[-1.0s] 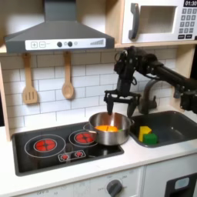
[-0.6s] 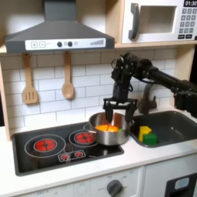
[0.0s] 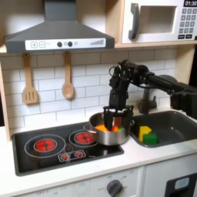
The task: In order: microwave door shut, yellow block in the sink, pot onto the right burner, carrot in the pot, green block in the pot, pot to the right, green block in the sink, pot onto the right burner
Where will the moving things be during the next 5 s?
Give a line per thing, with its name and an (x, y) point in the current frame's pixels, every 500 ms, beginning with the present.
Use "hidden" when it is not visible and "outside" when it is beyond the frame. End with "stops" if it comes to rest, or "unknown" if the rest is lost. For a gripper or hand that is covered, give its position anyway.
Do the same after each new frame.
silver metal pot: (110, 129) (109, 129) (105, 131) (105, 132) (99, 133) (91, 134) (83, 135) (78, 135) (74, 135) stops
orange toy carrot: (108, 129) (107, 130) (104, 132) (102, 132) (96, 134) (88, 135) (80, 136) (74, 136) (73, 135) stops
gripper: (116, 125) (109, 130) (102, 136) (101, 131) (92, 131) (84, 133) (77, 134) (71, 134) (69, 126) (71, 120) (85, 115)

